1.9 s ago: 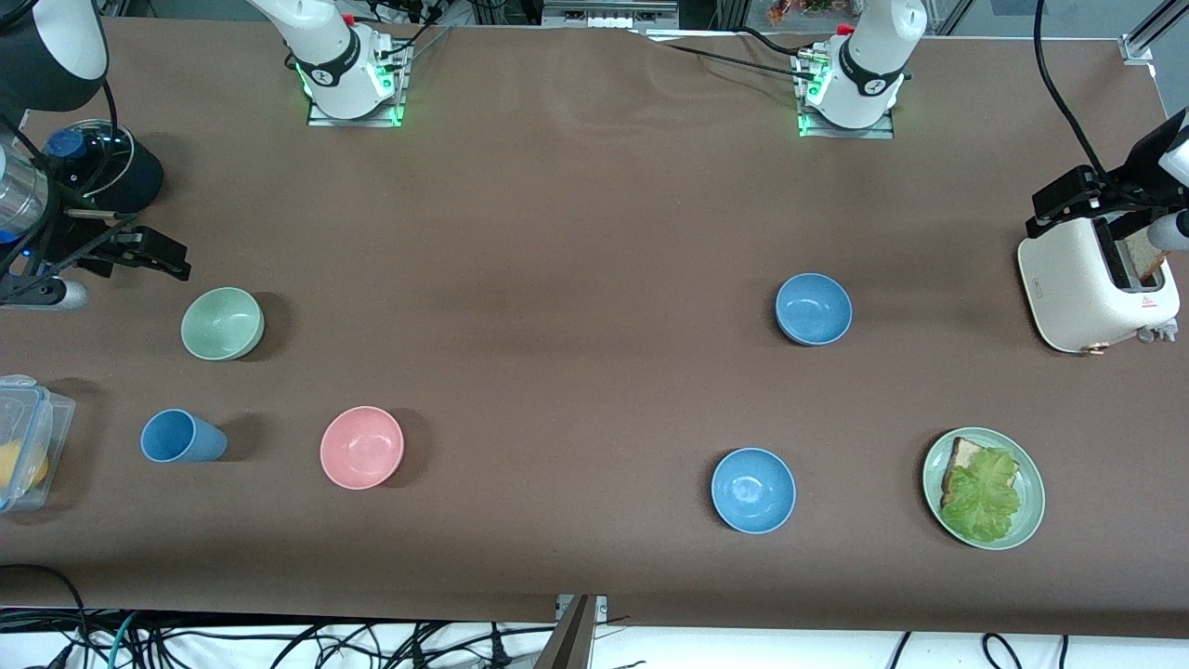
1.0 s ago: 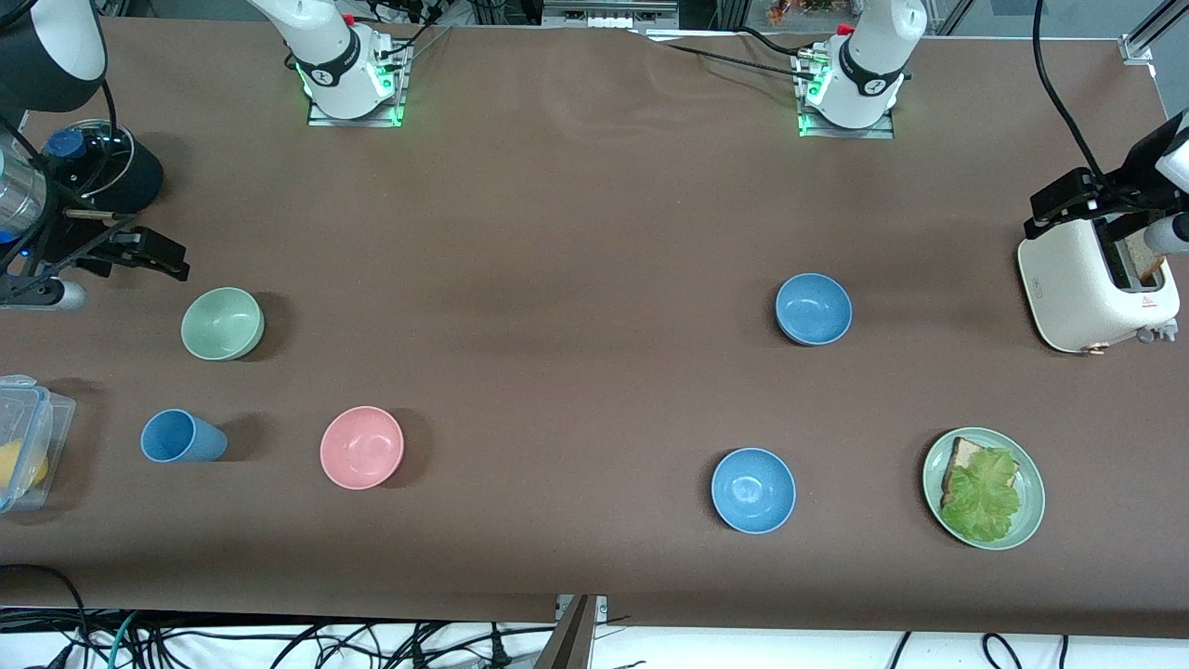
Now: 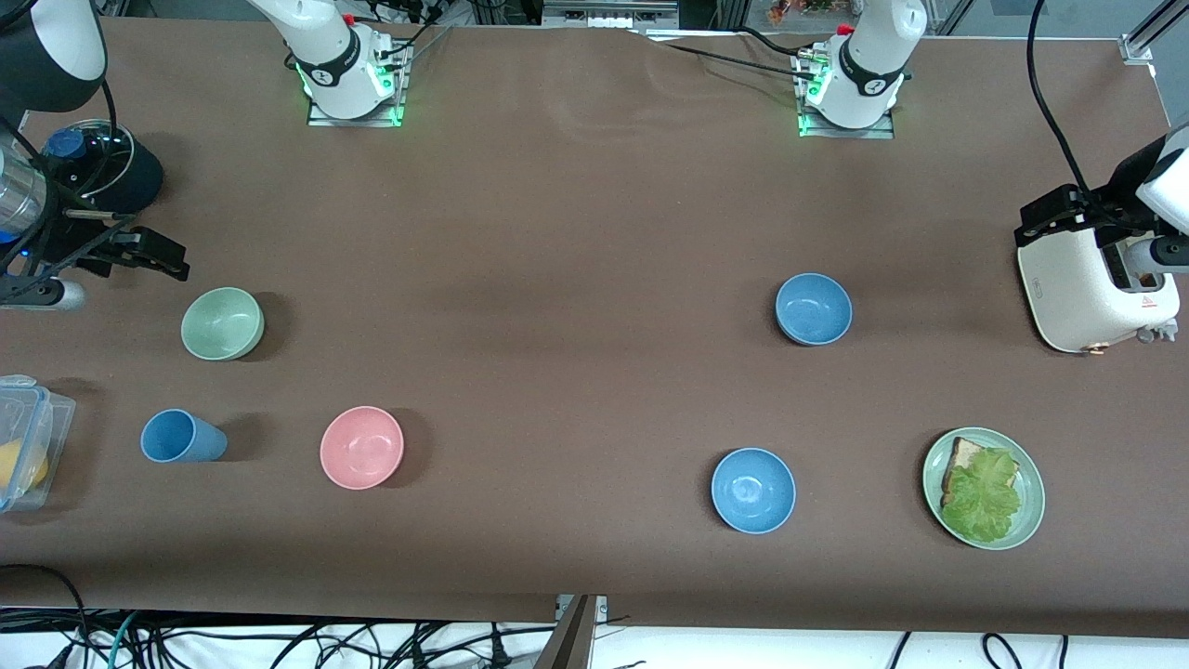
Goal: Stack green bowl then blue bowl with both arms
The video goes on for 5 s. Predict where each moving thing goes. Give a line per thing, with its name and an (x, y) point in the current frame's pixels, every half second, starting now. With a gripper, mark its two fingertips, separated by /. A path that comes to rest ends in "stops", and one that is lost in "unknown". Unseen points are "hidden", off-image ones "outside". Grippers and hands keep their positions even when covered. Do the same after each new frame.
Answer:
robot's right gripper: (110, 270)/(182, 273) (110, 270)/(182, 273) (110, 270)/(182, 273) (102, 274)/(171, 280) (70, 279)/(132, 283) (93, 298)/(141, 300) (132, 316)/(175, 317) (156, 325)/(196, 324) (168, 326)/(206, 326) (188, 327)/(203, 326) (196, 328)/(198, 328)

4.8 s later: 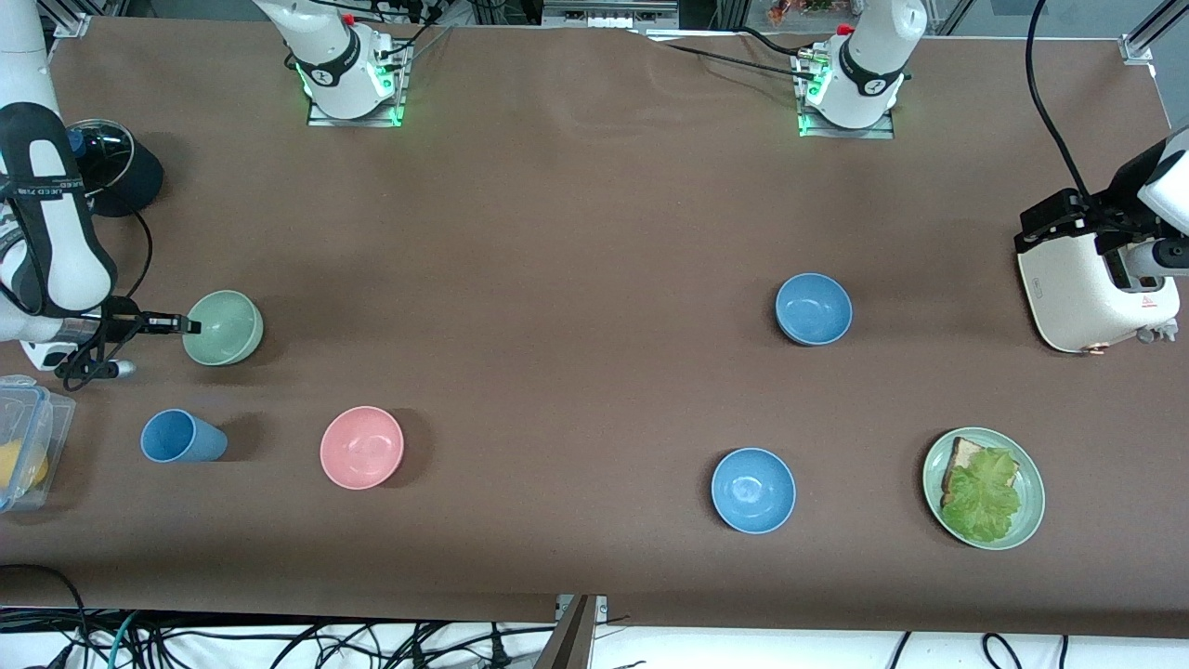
green bowl: (223, 327) (223, 336) (285, 348) (367, 347) (459, 338) (551, 329) (586, 325) stops
robot's left gripper: (1019, 245)/(1094, 246) (1017, 248)/(1091, 248) (1012, 245)/(1083, 246) (992, 253)/(1057, 252) (950, 273)/(1005, 271) (901, 284)/(953, 278) (879, 304)/(927, 298) (848, 309)/(893, 303) (834, 314)/(877, 308) (830, 316)/(870, 309) (832, 308)/(847, 305)
robot's right gripper: (196, 327)/(197, 327) (195, 337)/(197, 337) (247, 348)/(249, 348) (346, 346)/(347, 346) (462, 331)/(464, 332) (543, 312)/(544, 313) (559, 307)/(560, 308) (550, 306)/(569, 319) (511, 318)/(554, 344) (420, 376)/(474, 387) (289, 408)/(351, 406)

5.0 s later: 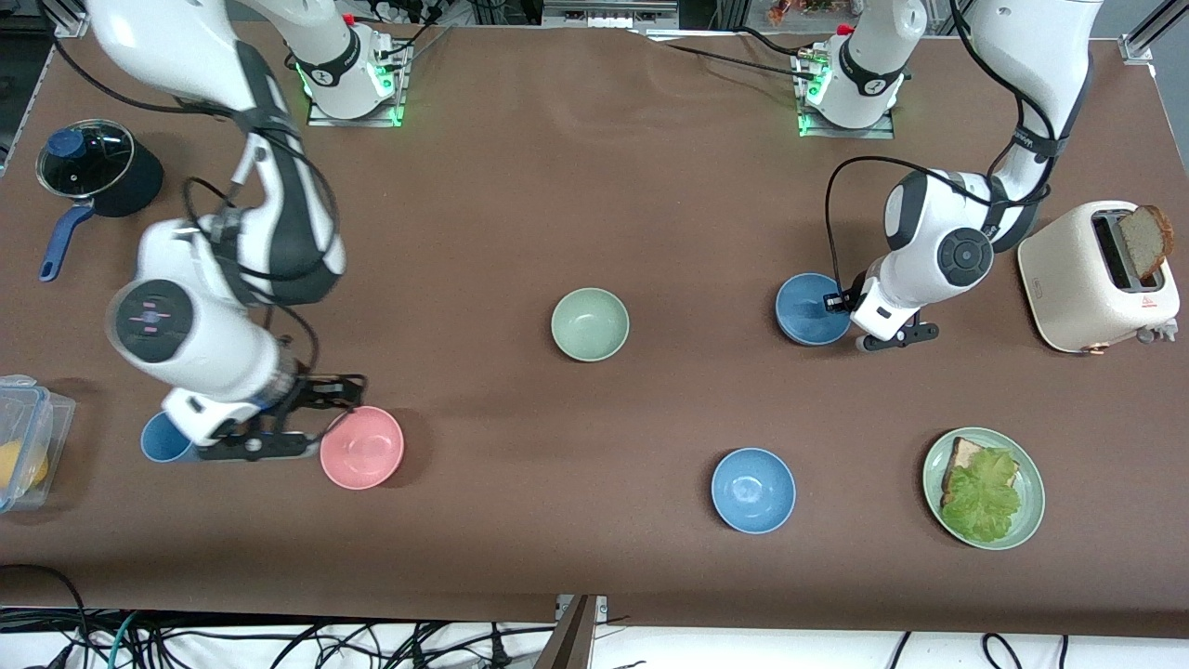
blue bowl: (814, 308) (807, 309) (801, 310) (771, 314) (676, 313) (603, 319) (590, 323) stops
robot's left gripper: (832, 308)/(847, 305) (837, 298)/(840, 297) (843, 301)/(845, 301) (818, 313)/(821, 313) (702, 316)/(705, 316) (633, 322)/(635, 322) (624, 325)/(627, 325) (621, 316)/(624, 316) (623, 319)/(633, 319) (651, 324)/(697, 320) (828, 286)/(889, 285)
robot's right gripper: (290, 408)/(352, 406) (169, 357)/(238, 357) (135, 319)/(206, 320) (108, 295)/(181, 297) (68, 273)/(140, 279) (67, 260)/(143, 264) stops

